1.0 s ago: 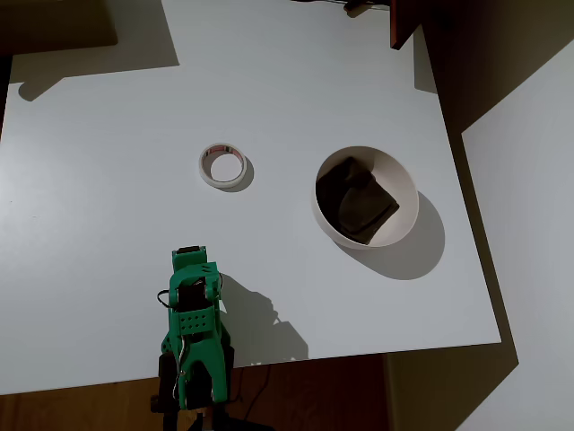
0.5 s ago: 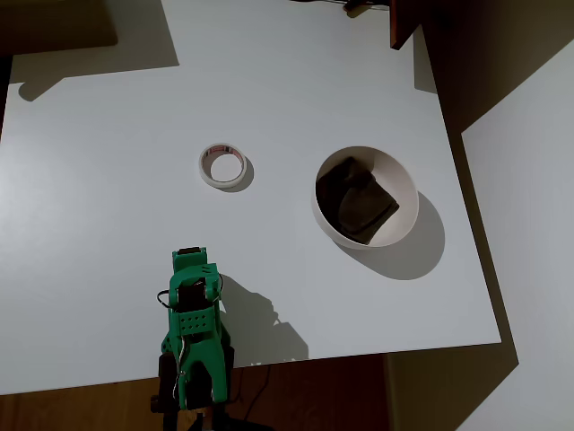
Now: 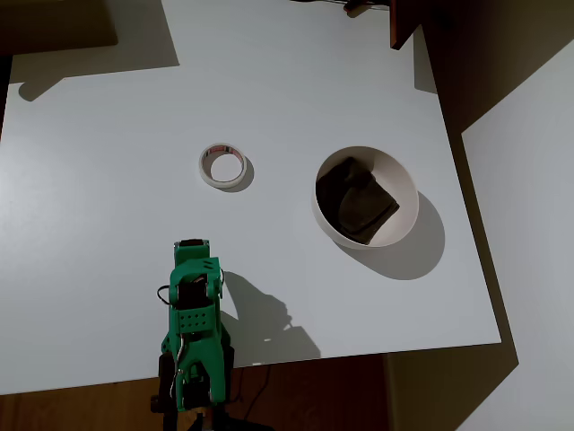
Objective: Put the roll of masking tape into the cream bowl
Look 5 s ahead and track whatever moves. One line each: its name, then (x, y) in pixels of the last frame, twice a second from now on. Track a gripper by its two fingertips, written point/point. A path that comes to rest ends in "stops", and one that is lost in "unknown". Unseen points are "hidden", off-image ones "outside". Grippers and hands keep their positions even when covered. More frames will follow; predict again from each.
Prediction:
roll of masking tape: (222, 166) (222, 166) (222, 166) (222, 166) (222, 166) (223, 166) (223, 166) (222, 167) (214, 128) (278, 147) (356, 171)
gripper: (193, 244)/(194, 244) (211, 205)/(211, 204) (219, 182)/(223, 161) (227, 182)/(232, 162) (223, 187)/(226, 169) (220, 190)/(223, 173) (220, 188)/(221, 185) (214, 178)/(215, 175) (212, 155)/(213, 152) (264, 174)/(265, 171) (353, 193)/(356, 190)

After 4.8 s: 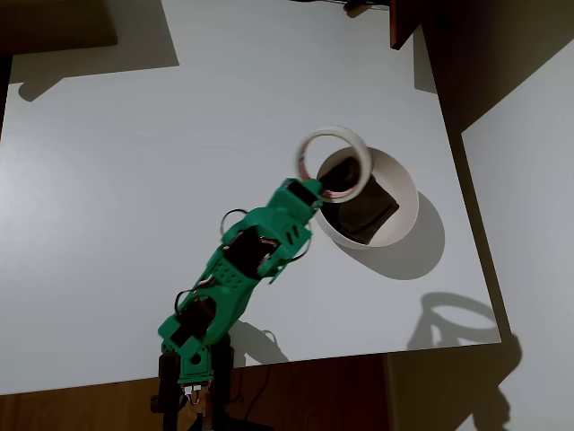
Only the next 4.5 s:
roll of masking tape: (335, 164) (387, 182) (377, 191) (367, 200) (357, 208) stops
gripper: (319, 185)/(322, 182) (371, 200)/(373, 197) (363, 213)/(365, 211) (354, 209)/(366, 198) (351, 196)/(351, 196) (279, 155)/(279, 155) (188, 192)/(188, 192) (187, 222)/(187, 222) (189, 240)/(189, 240) (190, 254)/(190, 254)

